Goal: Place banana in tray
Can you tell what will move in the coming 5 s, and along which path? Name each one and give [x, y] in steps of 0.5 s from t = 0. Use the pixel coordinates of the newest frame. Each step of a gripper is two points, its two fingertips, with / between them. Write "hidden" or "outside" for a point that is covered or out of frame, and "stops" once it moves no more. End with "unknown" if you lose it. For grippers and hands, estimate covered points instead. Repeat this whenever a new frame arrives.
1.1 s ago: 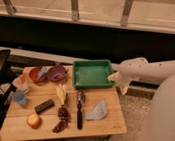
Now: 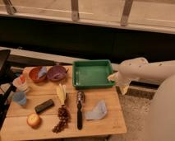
robot's right gripper: [111, 78]/[125, 92] [111, 78]/[125, 92] [111, 78]/[125, 92] [108, 77]/[123, 90] [89, 75]/[106, 84] [72, 82]/[91, 86] [63, 89]/[83, 90] [61, 89]/[81, 90] [56, 90]/[75, 89] [55, 89]/[73, 90] [59, 91]/[67, 92]

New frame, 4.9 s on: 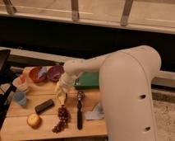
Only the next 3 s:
yellow banana: [62, 94] [66, 92] [72, 89] [87, 77] [87, 76] [88, 71] [83, 70]
robot's right gripper: [57, 91]/[68, 92] [65, 91]/[67, 91] [74, 85]/[75, 85] [90, 73]/[91, 73] [90, 73]/[91, 73] [91, 68]/[92, 68] [82, 66]/[90, 68]

